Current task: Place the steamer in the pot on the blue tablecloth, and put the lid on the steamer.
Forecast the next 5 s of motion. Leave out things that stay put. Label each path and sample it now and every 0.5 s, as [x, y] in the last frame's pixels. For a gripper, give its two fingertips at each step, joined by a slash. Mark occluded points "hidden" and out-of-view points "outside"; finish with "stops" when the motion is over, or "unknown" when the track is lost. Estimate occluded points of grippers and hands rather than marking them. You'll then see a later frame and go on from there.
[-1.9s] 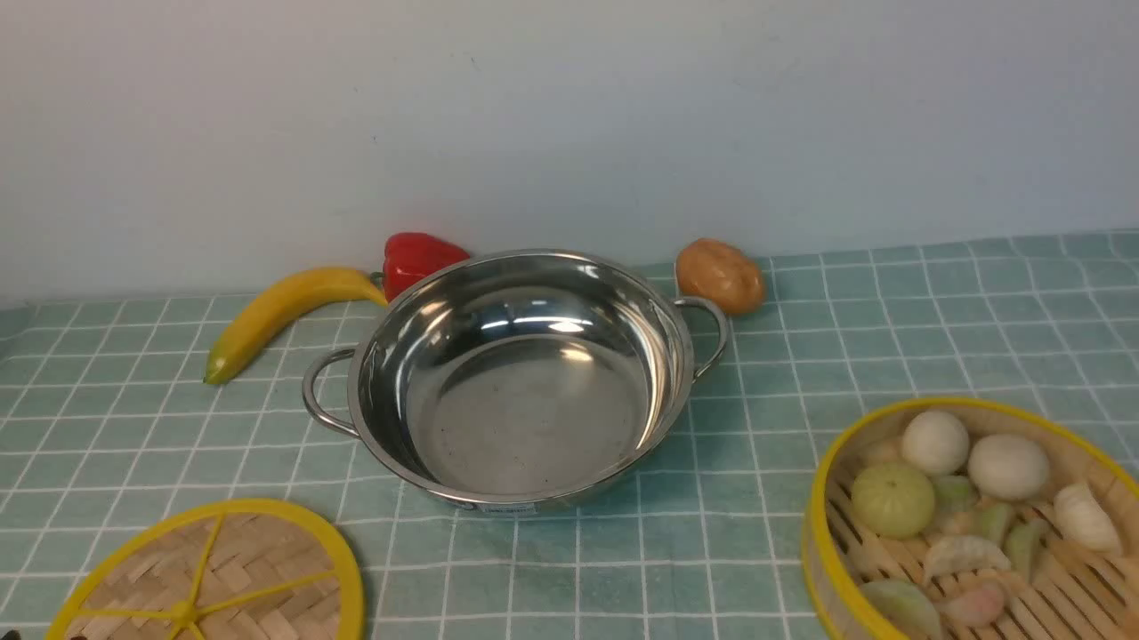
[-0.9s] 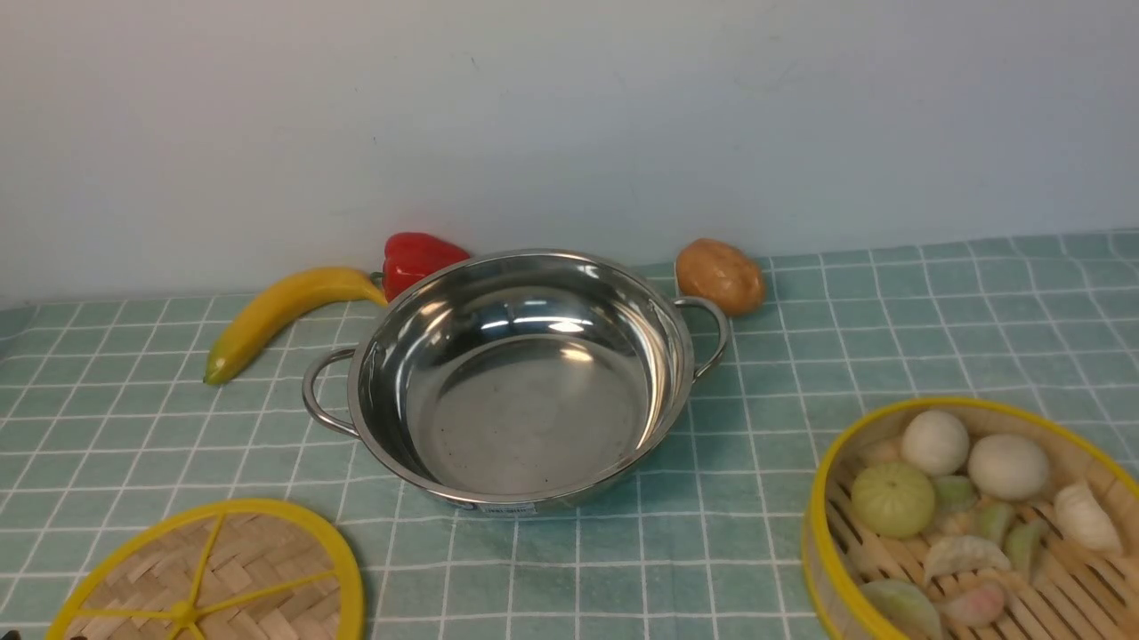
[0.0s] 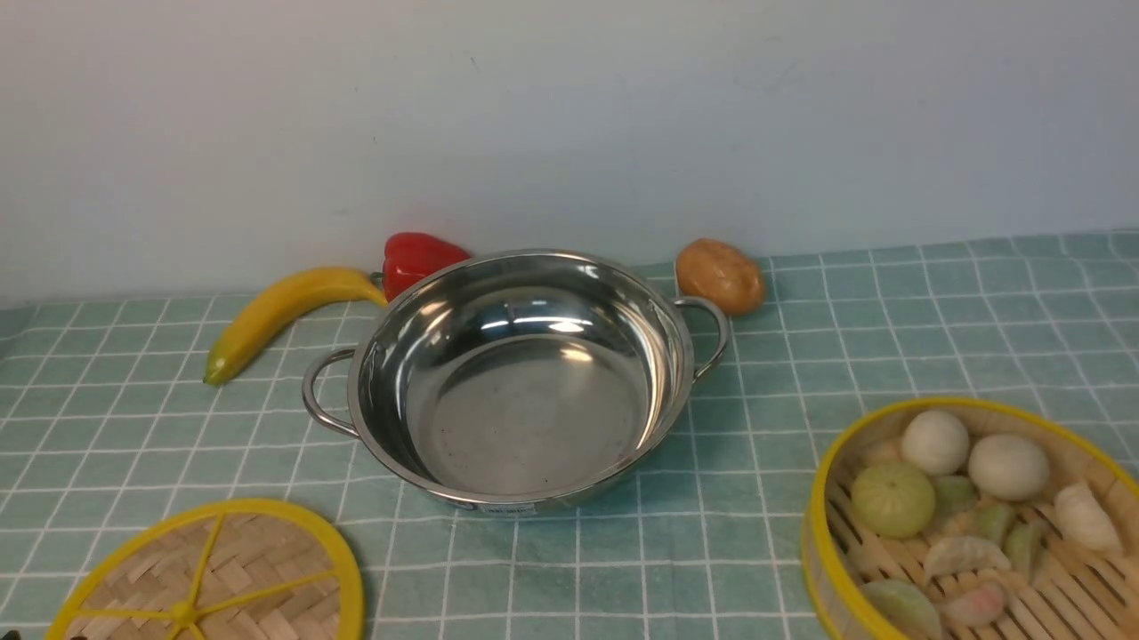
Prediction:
yellow-rimmed bamboo steamer with dumplings: [988, 542] [988, 542] [988, 542] [988, 542] [988, 542] [988, 542] [1006, 544] [1017, 535] [978, 378] [764, 290] [580, 302]
robot's right gripper: outside outside outside outside/[1109, 635] outside outside outside outside [942, 473]/[948, 460] [759, 391]/[761, 377] [540, 396]/[540, 381]

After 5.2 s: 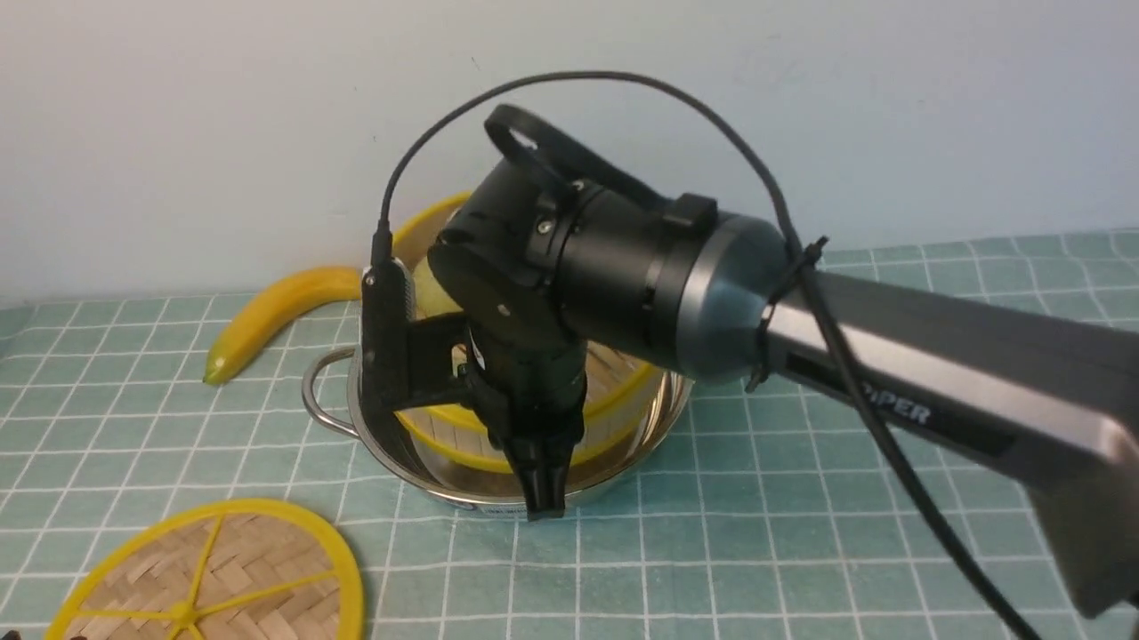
yellow-rimmed bamboo steamer with dumplings: [525, 327] [518, 372] [521, 382] [525, 391] stops
robot's right gripper: [530, 435]/[529, 420] [540, 477]/[539, 464] [535, 495]/[533, 473] [543, 486]/[538, 435] [548, 482]/[543, 431] [533, 475]/[528, 399] [485, 202]/[493, 188] outside outside outside outside

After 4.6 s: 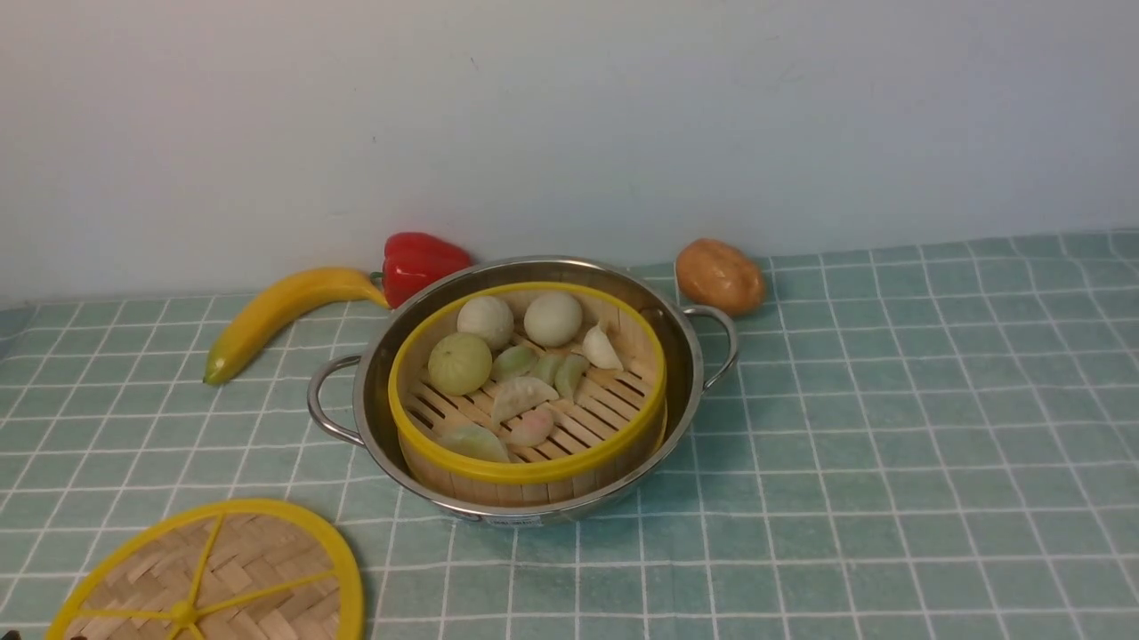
robot's left gripper: outside outside outside outside outside outside outside outside [45, 618]/[87, 611] [8, 537]/[51, 531] [85, 576]/[132, 573]

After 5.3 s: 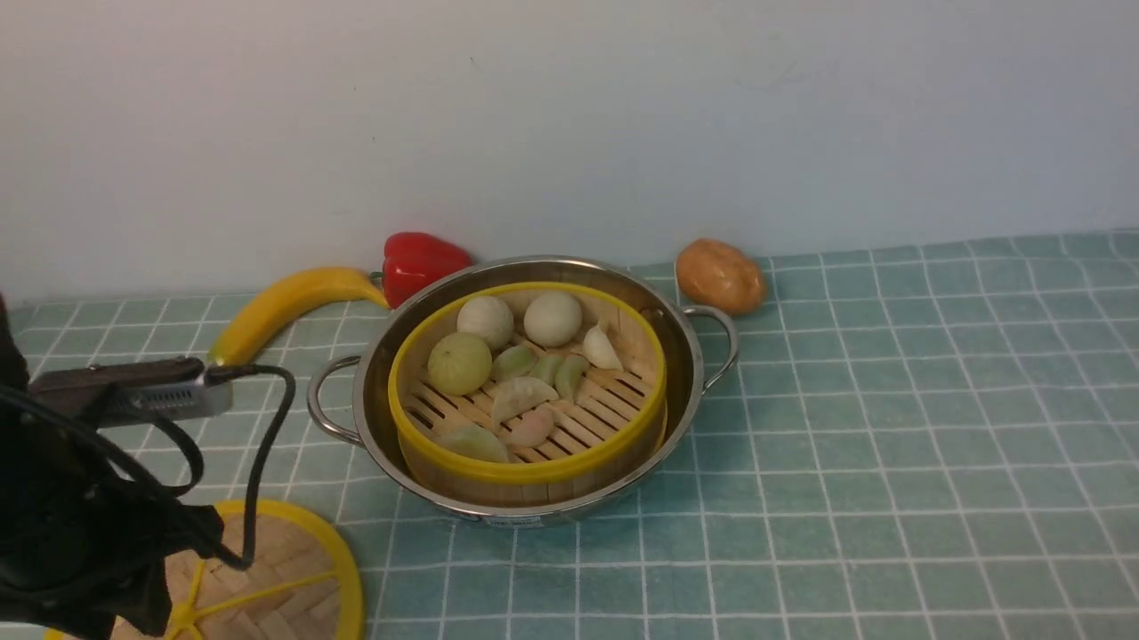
yellow-rimmed woven bamboo lid: [198, 624] [198, 624] [198, 624] [133, 563] [196, 449] [422, 332] [494, 315] [502, 330] [510, 345] [517, 357] [524, 367]
robot's left gripper: [111, 622]/[156, 616] [155, 600]/[194, 596] [173, 612]/[194, 610] [137, 582]/[156, 581] [105, 317]/[125, 319] [419, 264]/[431, 275] [474, 277]/[484, 289] [490, 293]/[499, 305] [499, 297]/[507, 309] [521, 306]/[528, 318] [527, 313]/[534, 325]

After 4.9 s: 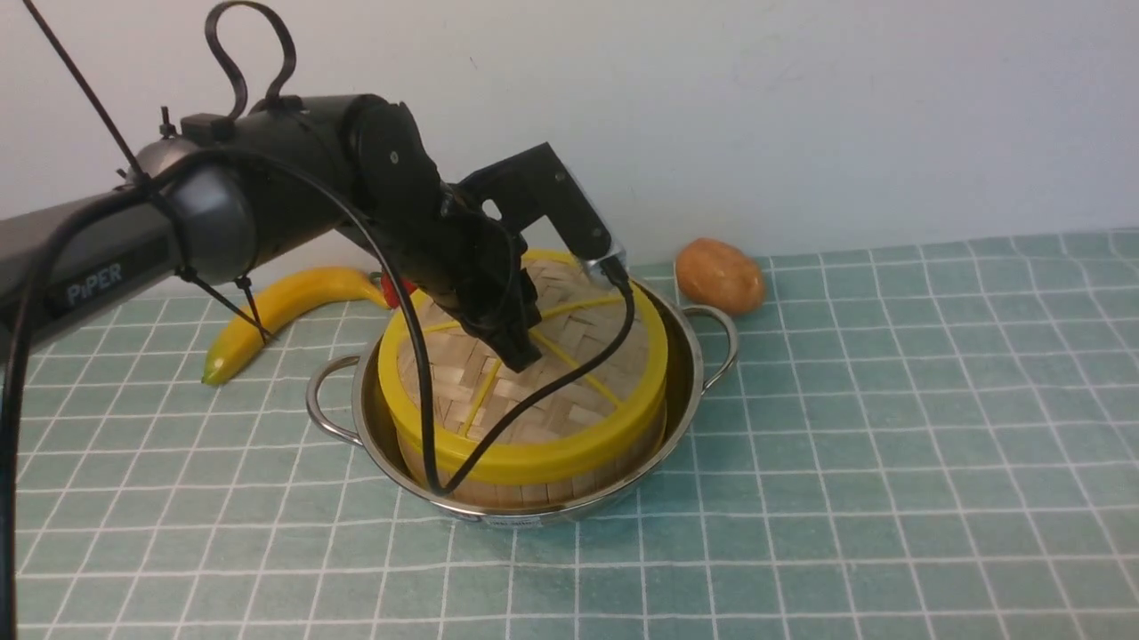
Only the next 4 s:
robot's left gripper: [526, 311]/[533, 322] [530, 310]/[538, 322] [476, 191]/[525, 256] [519, 74]/[602, 103] [342, 99]/[388, 124] [70, 536]/[104, 545] [80, 625]/[118, 631] outside outside

